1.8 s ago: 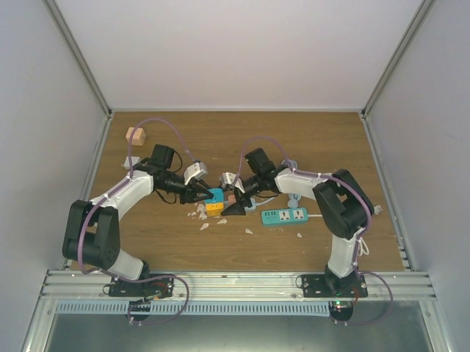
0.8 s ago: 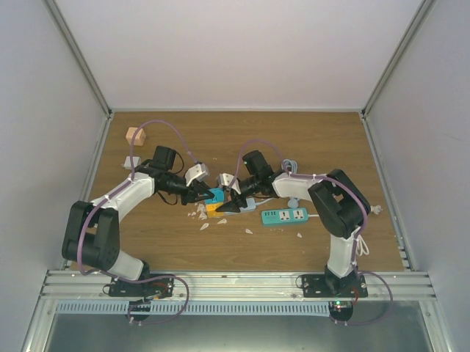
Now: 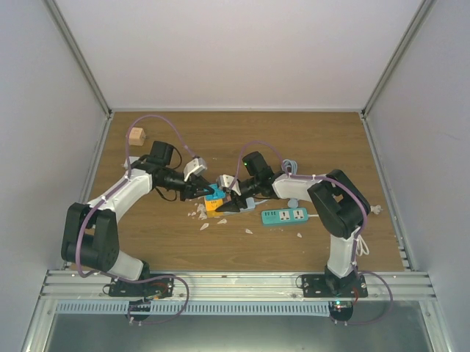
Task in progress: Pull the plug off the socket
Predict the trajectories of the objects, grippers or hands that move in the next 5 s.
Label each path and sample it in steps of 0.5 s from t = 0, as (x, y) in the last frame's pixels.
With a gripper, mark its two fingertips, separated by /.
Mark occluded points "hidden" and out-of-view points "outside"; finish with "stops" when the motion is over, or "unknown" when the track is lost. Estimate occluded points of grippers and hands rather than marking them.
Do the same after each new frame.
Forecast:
blue plug adapter: (214, 192) (211, 186) (213, 175) (213, 173) (213, 171) (212, 172) (211, 172) (210, 172) (211, 169) (210, 169) (190, 164)
robot's left gripper: (213, 188)/(214, 192) (208, 183)/(208, 186) (209, 169)/(209, 173) (209, 169)/(208, 172) (208, 167)/(208, 170) (209, 170)/(209, 173) (209, 170)/(209, 174) (205, 167)/(206, 180) (205, 164)/(208, 175) (202, 167)/(203, 174) (190, 166)/(191, 169)
robot's right gripper: (216, 210)/(213, 195) (218, 207)/(214, 187) (225, 178)/(226, 155) (214, 182)/(213, 158) (215, 184)/(214, 160) (213, 177)/(213, 162) (213, 176)/(212, 172) (212, 176)/(212, 172) (212, 175)/(211, 171) (212, 174)/(212, 170) (214, 184)/(212, 161)

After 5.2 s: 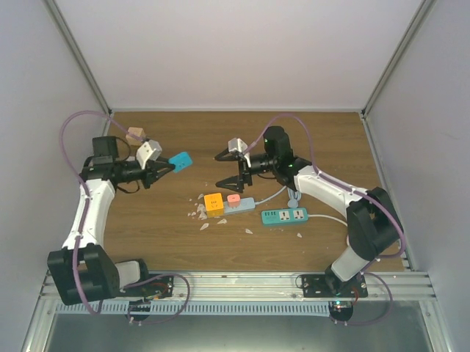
blue plug adapter: (180, 161) (146, 161) (154, 145) hidden hidden hidden (155, 145) stops
robot's left gripper: (172, 163)/(174, 166) (139, 164)/(142, 167) (149, 148)/(151, 150) (149, 144)/(152, 146) (151, 144)/(157, 150) (162, 140)/(177, 158) (196, 174)/(203, 196) (209, 194)/(213, 217) (213, 197)/(217, 214) stops
robot's right gripper: (217, 185)/(216, 159) (224, 193)/(225, 168) (225, 193)/(225, 167) (226, 194)/(227, 170) (231, 198)/(231, 173) (236, 203)/(234, 181) (235, 206)/(233, 189) (231, 207)/(230, 197) (231, 204)/(230, 198) stops

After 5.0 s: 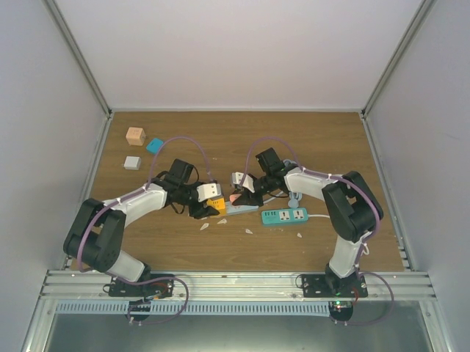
yellow cube adapter: (216, 205) (215, 203) (212, 202) (210, 203) (209, 202) (209, 201) (213, 205) (206, 186) (172, 162) hidden hidden
robot's left gripper: (215, 198)/(218, 213) (214, 196)/(218, 211) (211, 196)/(215, 209) (209, 196)/(212, 212) (208, 196)/(212, 209) (209, 194)/(212, 207) (213, 198)/(215, 213) (205, 179)/(209, 195) (170, 156)/(175, 172) (148, 153)/(149, 169) (148, 154)/(145, 169)

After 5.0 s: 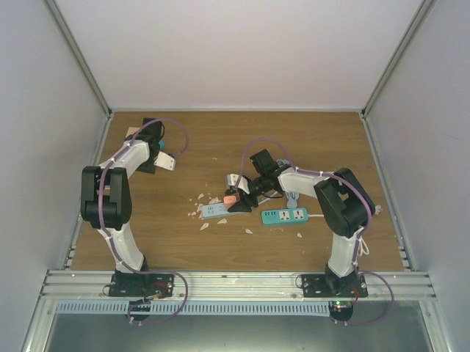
robot's left gripper: (149, 154)/(145, 169) (156, 155)/(151, 169) (161, 145)/(158, 166) (184, 144)/(188, 167) (215, 181)/(218, 204) (222, 191)/(225, 213) (228, 197)/(230, 212) (229, 199)/(230, 205) stops
robot's right gripper: (229, 211)/(226, 194) (231, 205)/(228, 187) (234, 203)/(232, 185) (239, 201)/(237, 182) (244, 200)/(242, 181) (244, 203)/(242, 183) (243, 204)/(241, 185) (242, 208)/(241, 189) (241, 209)/(241, 191) (240, 213)/(239, 195) (237, 213)/(237, 201)

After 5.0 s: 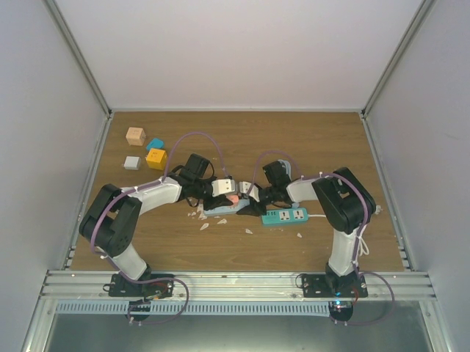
small pink plug: (232, 199) (230, 200) (228, 199) (228, 201) (226, 201) (224, 200) (225, 201) (224, 200) (226, 201) (228, 199) (210, 190)
light blue power strip: (228, 208) (225, 208) (224, 207) (223, 208) (222, 209) (220, 209) (220, 210) (219, 209) (220, 209) (220, 208) (219, 199)
robot's left gripper: (232, 198)/(232, 204) (229, 197)/(230, 204) (227, 196)/(228, 203) (227, 198)/(227, 205) (225, 200)/(226, 207) (223, 197)/(224, 204) (224, 200)/(225, 207) (223, 197)/(224, 203) (225, 198)/(225, 205) (228, 196)/(229, 202) (210, 183)/(211, 189)

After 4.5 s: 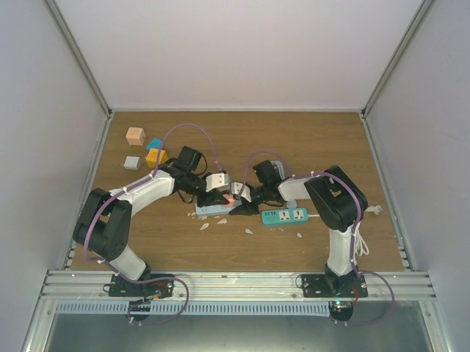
small pink plug: (228, 199) (210, 190) (191, 180) hidden hidden hidden hidden hidden hidden hidden hidden
light blue power strip: (220, 208) (219, 199) (217, 191) (218, 192) (218, 192) (218, 192) (218, 192) (223, 191) (249, 183) (275, 176) (291, 173)
robot's left gripper: (228, 196)/(229, 202) (209, 182)/(210, 189) (191, 177)/(192, 184) (150, 180)/(153, 186) (134, 175)/(137, 181) (133, 176)/(139, 190) (142, 167)/(153, 189) (162, 154)/(174, 179) (168, 157)/(180, 182) (172, 158)/(185, 182) (176, 150)/(191, 171)
robot's right gripper: (230, 213)/(229, 203) (230, 211)/(229, 201) (227, 196)/(227, 186) (228, 197)/(227, 187) (230, 202)/(230, 186) (246, 194)/(245, 178) (273, 179)/(274, 164) (283, 175)/(285, 164) (306, 167)/(310, 157) (342, 170)/(347, 160) (357, 174)/(365, 162)

